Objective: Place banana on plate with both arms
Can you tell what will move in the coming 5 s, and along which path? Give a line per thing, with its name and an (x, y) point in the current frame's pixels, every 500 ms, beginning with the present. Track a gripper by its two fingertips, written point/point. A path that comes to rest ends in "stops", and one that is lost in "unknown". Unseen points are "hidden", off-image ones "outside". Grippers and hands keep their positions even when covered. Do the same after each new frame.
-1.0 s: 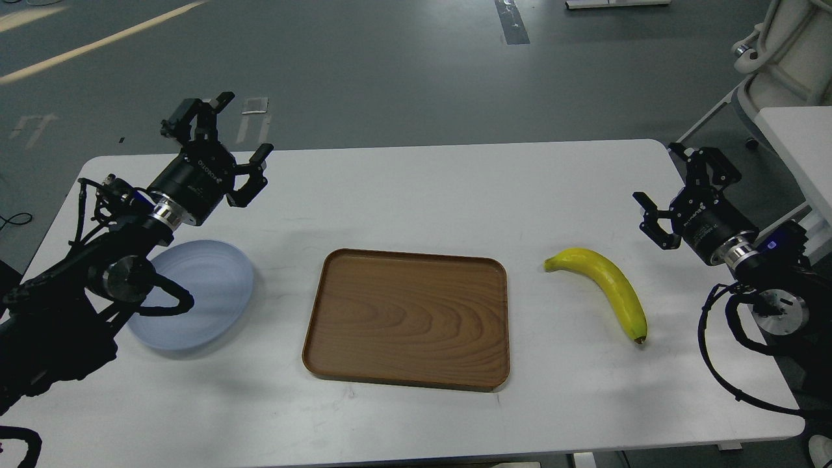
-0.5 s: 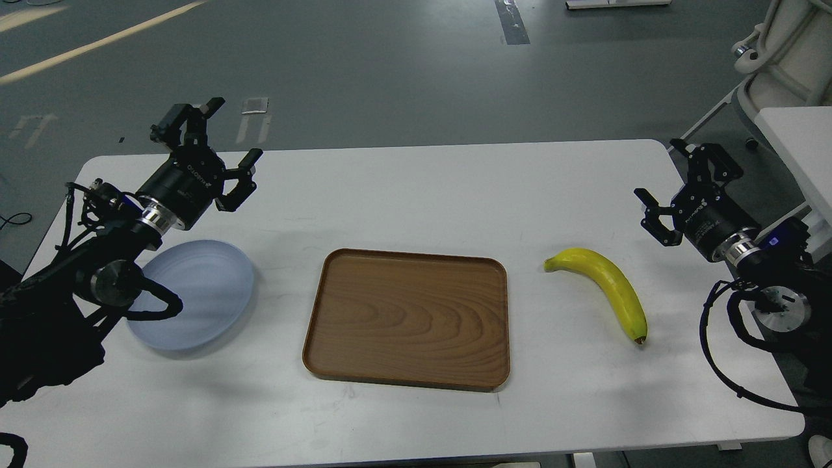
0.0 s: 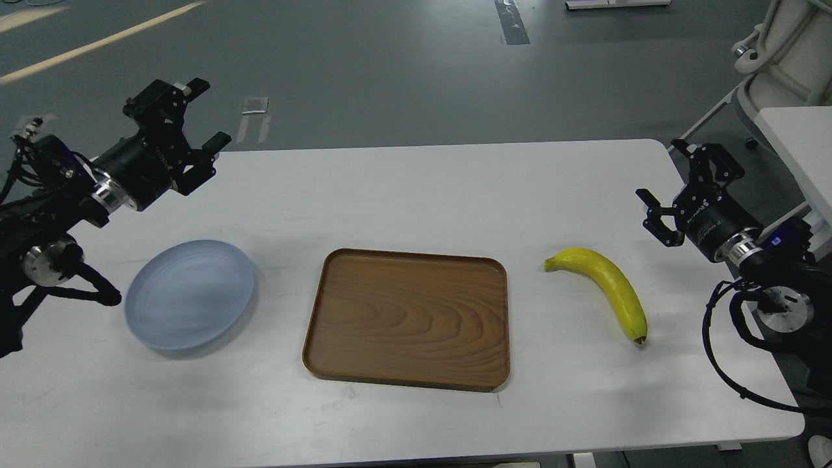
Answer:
light blue plate: (190, 295) (190, 295) (190, 295) (190, 295) (185, 299) (218, 243) (367, 251) (421, 305) (420, 312) stops
robot's left gripper: (206, 75)/(222, 124) (200, 190)/(162, 187) (153, 248)/(109, 248) (144, 278)/(116, 278) (135, 287)/(135, 287) (173, 209)/(173, 209) (334, 200)/(334, 200) (390, 251)/(390, 251) (402, 270)/(370, 246) (363, 103)/(348, 138) (175, 92)/(217, 139)
robot's right gripper: (679, 143)/(644, 188) (670, 142)/(635, 188) (669, 141)/(634, 187) (667, 141)/(632, 187) (665, 143)/(630, 188) (660, 142)/(625, 187) (665, 142)/(630, 187) (677, 147)/(643, 193) (677, 147)/(644, 192) (708, 133)/(672, 181) (685, 130)/(676, 179)

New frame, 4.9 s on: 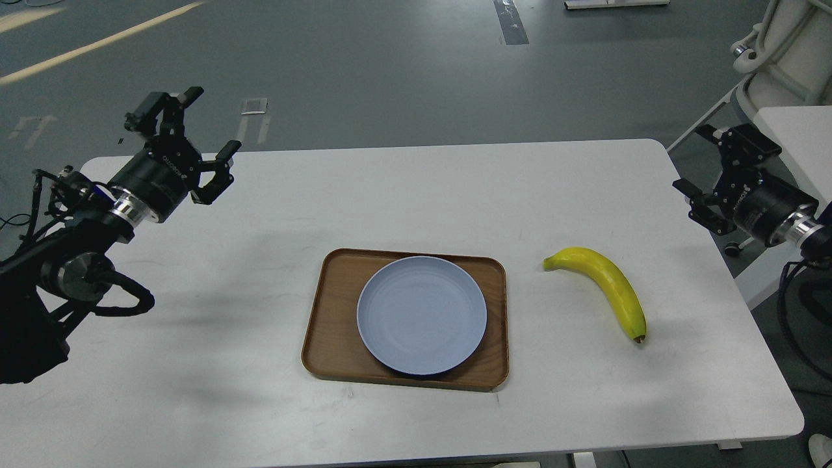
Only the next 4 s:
yellow banana: (606, 285) (606, 285) (606, 285) (582, 280) (523, 266) (463, 253) (419, 277) (420, 291) (420, 299)
robot's left gripper: (186, 85)/(226, 134) (179, 95)/(221, 142) (184, 102)/(225, 148) (183, 104)/(224, 150) (183, 102)/(224, 149) (177, 98)/(220, 144) (176, 97)/(219, 143) (170, 95)/(213, 142) (187, 99)/(229, 145)
robot's right gripper: (703, 128)/(680, 179) (638, 189)/(676, 195) (605, 285)/(645, 274) (618, 303)/(623, 302) (619, 257)/(619, 257) (489, 231)/(489, 231) (419, 306)/(435, 293) (421, 285)/(454, 261) (522, 101)/(534, 143)

